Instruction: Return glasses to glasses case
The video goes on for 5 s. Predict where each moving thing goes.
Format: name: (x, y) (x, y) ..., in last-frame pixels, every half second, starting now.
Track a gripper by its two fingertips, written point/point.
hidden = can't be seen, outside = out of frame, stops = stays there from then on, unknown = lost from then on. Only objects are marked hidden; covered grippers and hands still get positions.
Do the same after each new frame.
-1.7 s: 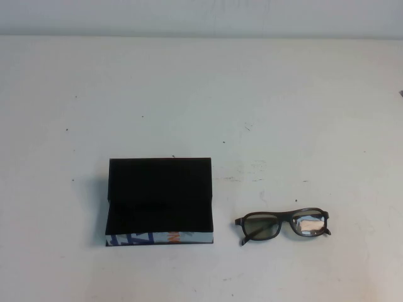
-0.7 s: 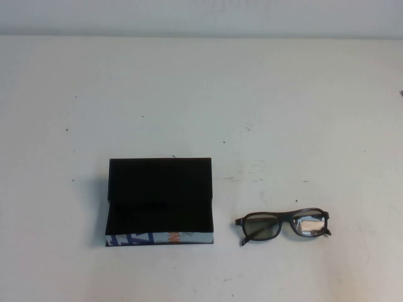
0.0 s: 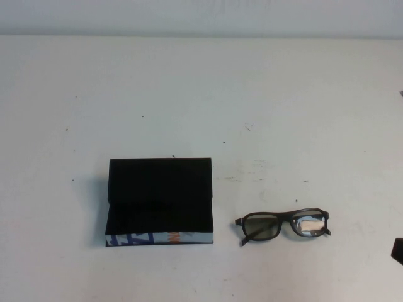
dark-framed glasses: (283, 225) (283, 225) (283, 225) (283, 226) (283, 225) (284, 226) (288, 228) (213, 204) (167, 209) (161, 214) (161, 218)
robot's right gripper: outside (351, 216)/(351, 216) (294, 221)/(293, 211) (288, 227)/(285, 205) (287, 230)/(283, 209) (291, 232)/(287, 218) (293, 231)/(293, 228) (217, 197)/(217, 193) (162, 212)/(162, 208) (164, 217)/(164, 214) (165, 223)/(165, 220)

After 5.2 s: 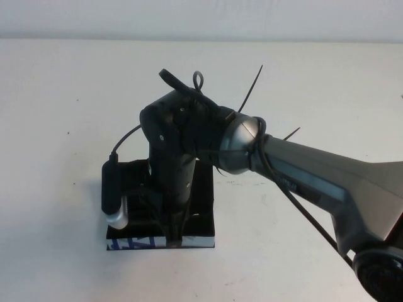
robot's left gripper: outside outside outside outside outside outside (52, 245)/(52, 245) (148, 258)/(148, 258) (168, 259)/(168, 259) (171, 255)/(171, 255) (172, 255)/(172, 255)
robot's right gripper: (165, 224)/(165, 221) (166, 227)/(165, 222) (166, 213)/(166, 200) (207, 197)/(207, 190) (213, 192)/(213, 191) (201, 197)/(201, 196) (199, 188)/(199, 188) (211, 168)/(211, 167) (184, 149)/(184, 149) (170, 149)/(170, 149) (170, 159)/(170, 159)

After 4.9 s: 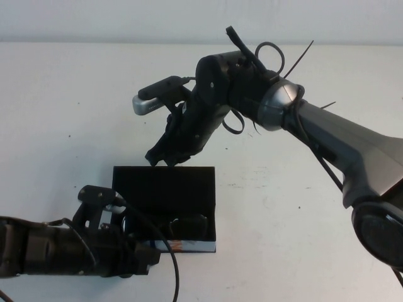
black glasses case: (163, 209) (162, 216) (163, 222) stops
robot's left gripper: (172, 255)/(172, 255) (173, 257)/(173, 257) (169, 253)/(169, 253) (160, 258)/(160, 258) (155, 228)/(155, 228) outside outside outside outside stops
robot's right gripper: (169, 157)/(169, 157) (169, 162)/(169, 162) (153, 209)/(153, 209) (161, 228)/(161, 228) (167, 203)/(167, 203) (215, 170)/(215, 170) (362, 252)/(362, 252) (378, 285)/(378, 285) (394, 248)/(394, 248) outside outside

